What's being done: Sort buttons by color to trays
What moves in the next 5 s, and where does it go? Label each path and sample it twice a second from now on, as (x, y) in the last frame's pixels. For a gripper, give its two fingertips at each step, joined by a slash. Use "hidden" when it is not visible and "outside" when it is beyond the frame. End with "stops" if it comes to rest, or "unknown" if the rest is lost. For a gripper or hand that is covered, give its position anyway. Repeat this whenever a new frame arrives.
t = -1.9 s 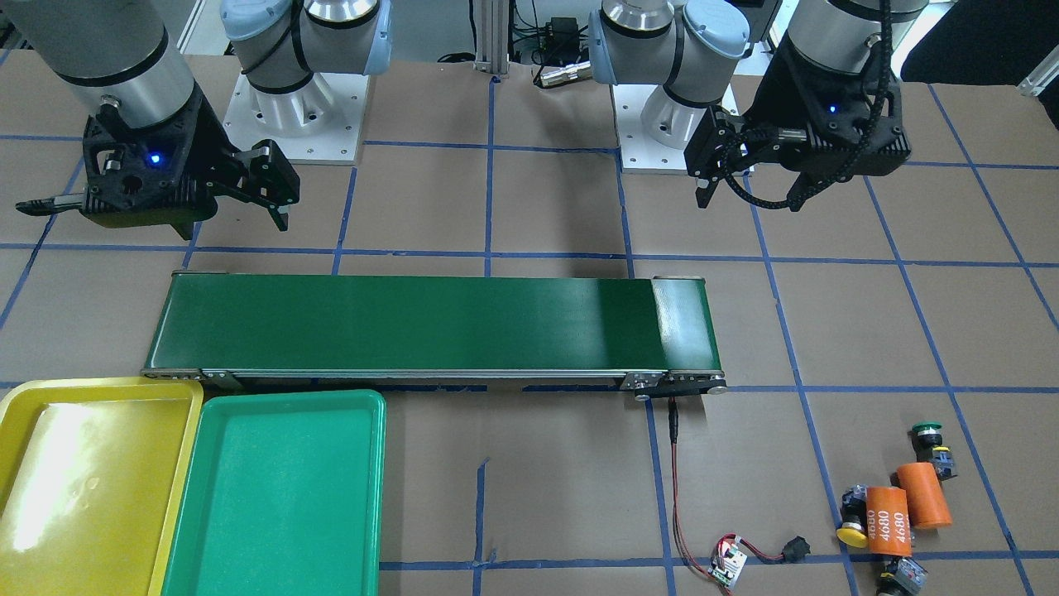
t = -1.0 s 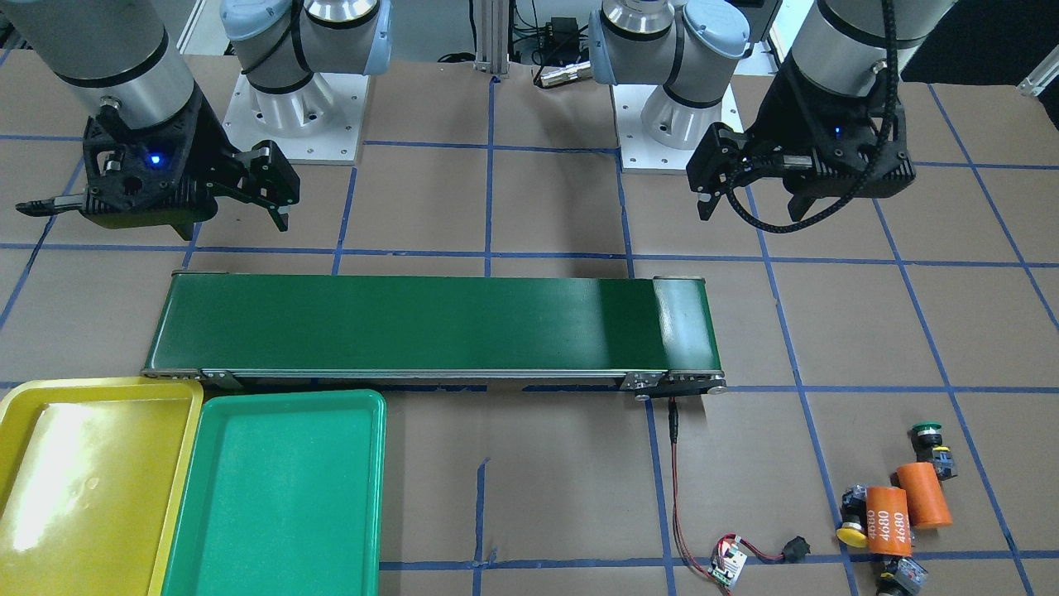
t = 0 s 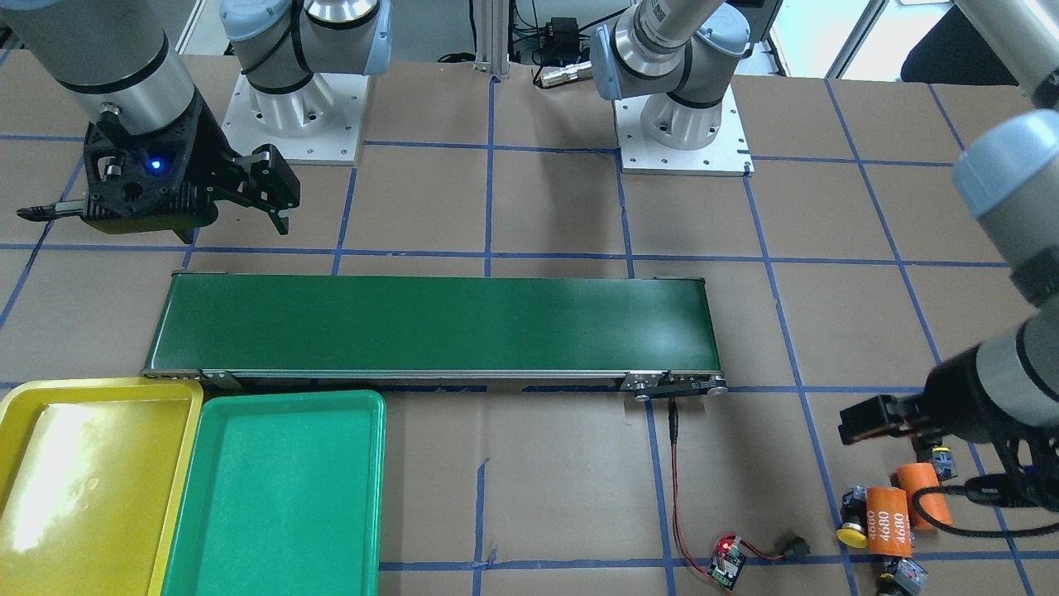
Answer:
orange cylinder marked 4680: (889, 520) (889, 522) (888, 523) (877, 498) (867, 473) (853, 443) (788, 338) (727, 300) (680, 294) (659, 300) (648, 321)
robot's left gripper: (922, 441)/(849, 443) (953, 504)/(886, 500) (925, 506)/(863, 501) (909, 507)/(850, 502) (893, 505)/(861, 502) (868, 431)/(835, 418) (815, 311)/(784, 286) (739, 292)/(713, 264) (706, 308)/(688, 278) (677, 312)/(664, 284) (670, 328)/(656, 300)

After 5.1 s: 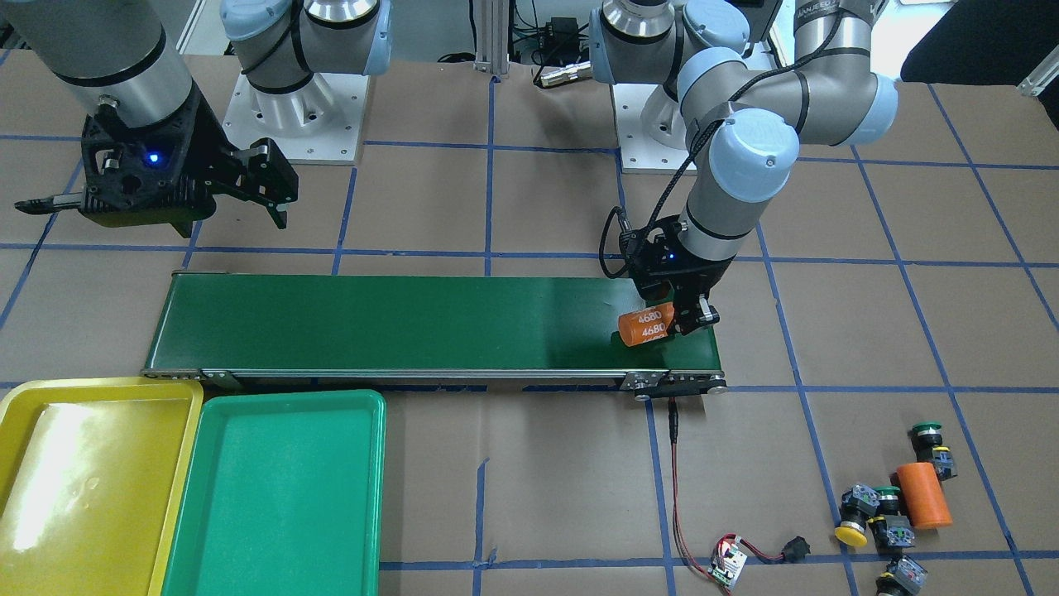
orange cylinder marked 4680: (647, 324) (638, 324) (629, 324) (616, 324) (603, 324) (590, 324) (577, 323) (563, 322) (550, 321) (537, 319) (524, 317)
plain orange cylinder: (923, 495) (923, 495) (923, 495) (923, 495) (923, 495) (923, 495) (922, 493) (921, 491) (896, 471) (823, 412) (749, 353)
robot's left gripper: (670, 330)/(656, 300) (689, 344)/(662, 292) (753, 349)/(712, 298) (884, 421)/(822, 373) (965, 474)/(899, 439) (948, 490)/(886, 476) (940, 492)/(880, 480) (922, 485)/(877, 475) (927, 468)/(893, 459) (877, 405)/(844, 382) (773, 343)/(753, 313)
robot's right gripper: (280, 221)/(194, 229) (280, 222)/(194, 230) (274, 216)/(187, 223) (271, 206)/(183, 213) (272, 207)/(183, 213) (272, 207)/(183, 213) (277, 211)/(190, 219) (291, 236)/(207, 251) (292, 254)/(217, 286) (229, 271)/(167, 319) (201, 275)/(156, 327)

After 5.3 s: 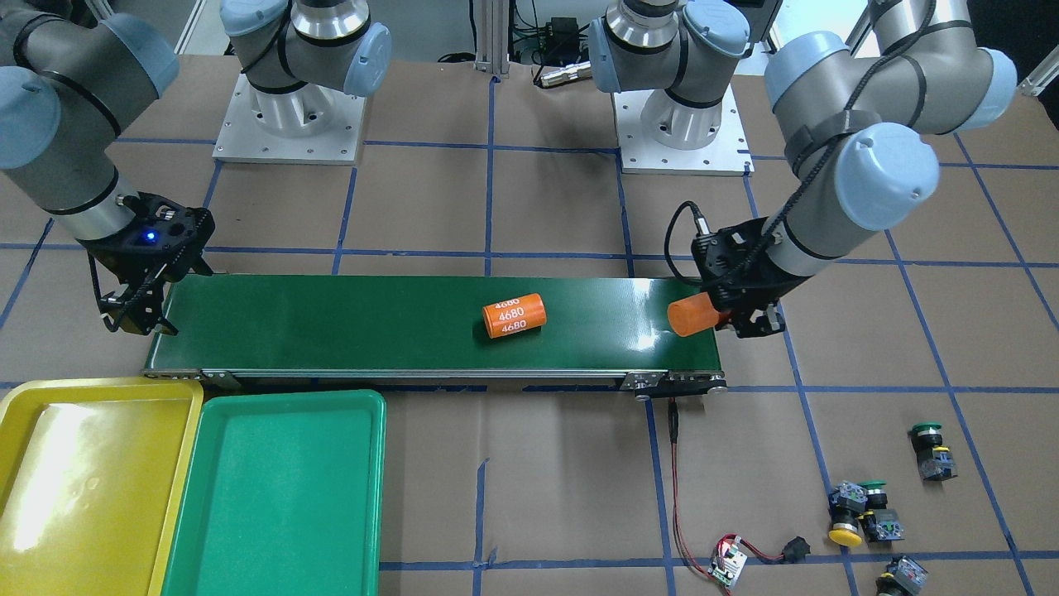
orange cylinder marked 4680: (515, 316) (501, 315) (488, 315) (475, 315) (462, 315) (449, 315) (437, 315) (423, 315) (410, 315) (391, 315) (374, 315)
plain orange cylinder: (698, 313) (650, 308) (632, 306) (617, 305) (605, 306) (593, 307) (581, 308) (568, 308) (555, 308) (539, 308) (523, 308)
green push button: (933, 450) (933, 450) (933, 450) (933, 450) (933, 450) (933, 450) (933, 450) (933, 450) (933, 450) (933, 450) (889, 414)
robot's left gripper: (718, 324)/(705, 292) (663, 323)/(654, 293) (652, 320)/(643, 281) (671, 327)/(654, 275) (819, 350)/(766, 305) (941, 383)/(875, 366) (980, 442)/(918, 438) (1000, 467)/(938, 466) (973, 464)/(917, 462) (948, 463)/(913, 460) (932, 444)/(913, 441)
robot's right gripper: (206, 274)/(173, 328) (217, 278)/(198, 333) (235, 279)/(221, 334) (227, 283)/(216, 338) stops

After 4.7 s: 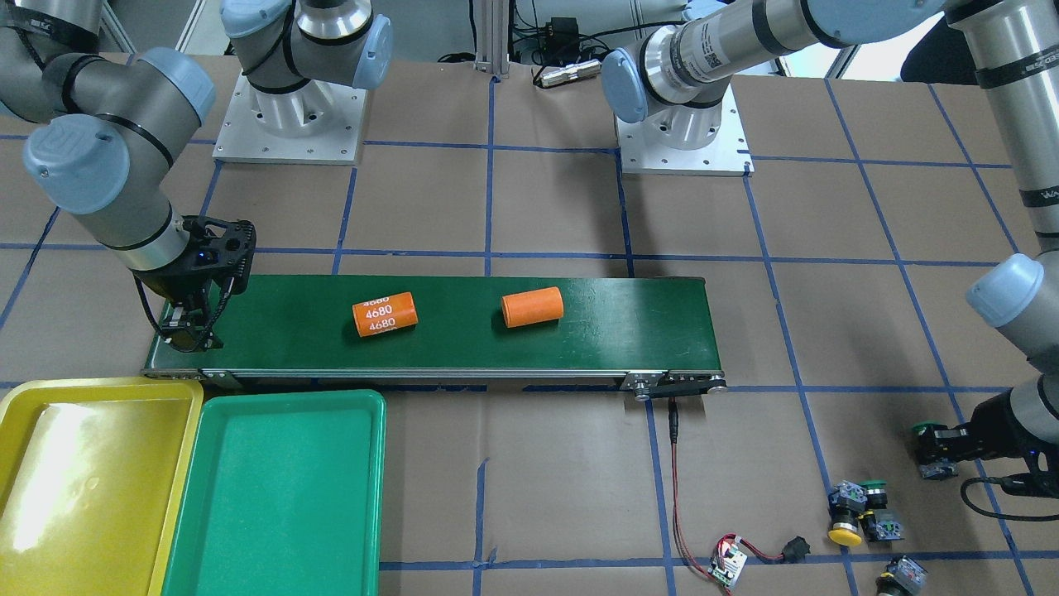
orange cylinder marked 4680: (384, 315) (369, 315) (355, 315) (341, 314) (326, 314) (312, 313) (298, 313) (284, 313) (270, 313) (258, 313) (246, 313)
plain orange cylinder: (533, 308) (518, 308) (504, 308) (490, 308) (476, 307) (463, 306) (449, 306) (435, 306) (422, 306) (408, 306) (394, 306)
green push button: (933, 450) (868, 397) (803, 344) (741, 305) (688, 306) (635, 308) (614, 308) (601, 307) (589, 306) (576, 306) (563, 306)
robot's left gripper: (940, 461)/(915, 460) (925, 431)/(905, 426) (831, 376)/(809, 363) (729, 323)/(712, 306) (645, 325)/(635, 306) (636, 319)/(623, 292) (705, 365)/(671, 311) (864, 445)/(801, 397) (871, 483)/(807, 456) (848, 531)/(786, 488) (872, 542)/(810, 506)

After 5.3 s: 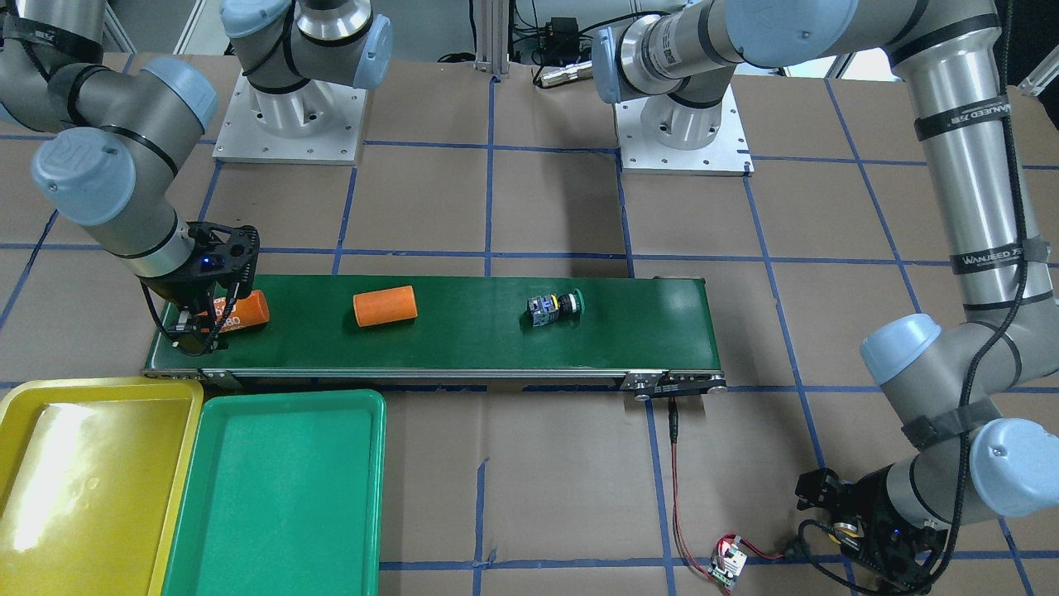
orange cylinder marked 4680: (238, 313) (225, 313) (207, 314) (189, 314) (171, 314) (153, 313) (124, 325) (92, 343) (99, 333) (105, 323) (111, 315)
plain orange cylinder: (384, 306) (372, 306) (358, 306) (344, 306) (330, 306) (316, 305) (303, 305) (289, 305) (277, 305) (264, 305) (252, 304)
green push button: (554, 306) (541, 306) (529, 306) (516, 306) (504, 306) (490, 306) (476, 306) (463, 306) (450, 306) (436, 306) (423, 306)
yellow push button: (847, 513) (843, 512) (812, 458) (778, 398) (730, 355) (664, 334) (627, 325) (617, 326) (603, 325) (590, 325) (577, 324)
robot's left gripper: (861, 539)/(800, 505) (848, 533)/(793, 501) (836, 522)/(814, 509) (828, 459)/(807, 442) (701, 348)/(688, 327) (638, 338)/(628, 319) (647, 352)/(618, 306) (797, 420)/(740, 373) (895, 456)/(826, 430) (906, 458)/(843, 455) (932, 503)/(871, 506)

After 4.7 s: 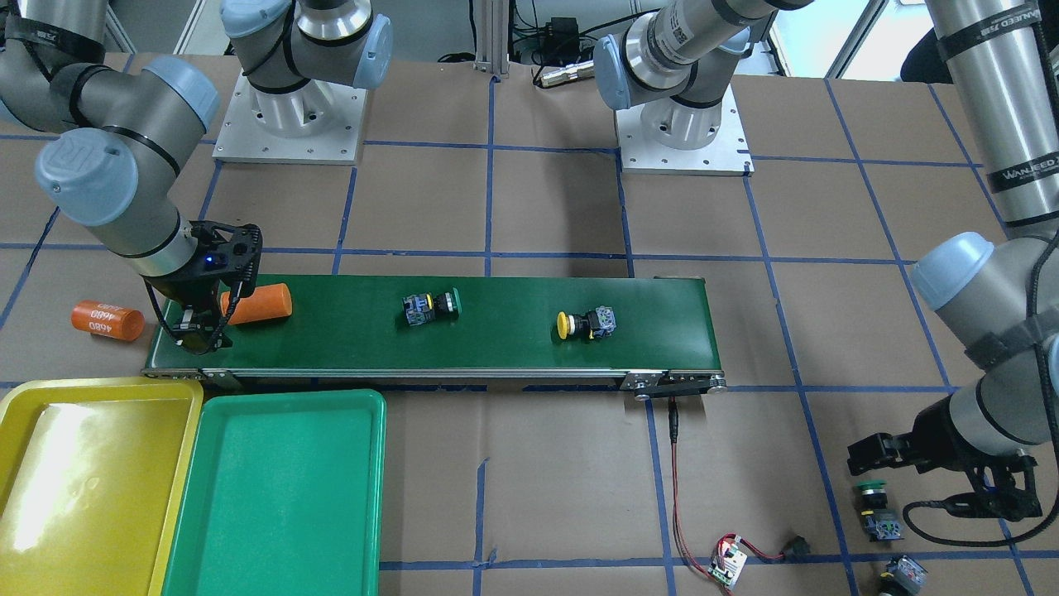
plain orange cylinder: (260, 305) (248, 303) (234, 304) (218, 307) (197, 316) (178, 320) (160, 320) (143, 321) (126, 326) (111, 334) (95, 342)
green push button: (432, 306) (418, 306) (404, 306) (390, 306) (376, 306) (362, 306) (348, 305) (335, 305) (321, 305) (306, 305) (292, 305)
yellow push button: (586, 324) (572, 324) (559, 324) (546, 324) (532, 324) (518, 324) (505, 324) (492, 324) (478, 324) (463, 324) (449, 323)
green push button: (879, 512) (879, 512) (876, 512) (865, 501) (832, 461) (785, 417) (729, 372) (674, 326) (642, 310) (627, 313) (611, 316)
robot's left gripper: (911, 467)/(849, 467) (930, 511)/(870, 515) (906, 518)/(849, 521) (884, 521)/(856, 522) (866, 483)/(841, 487) (759, 401)/(736, 415) (684, 320)/(663, 334) (664, 304)/(643, 318) (652, 304)/(635, 323) (652, 302)/(628, 334) (684, 325)/(649, 370)

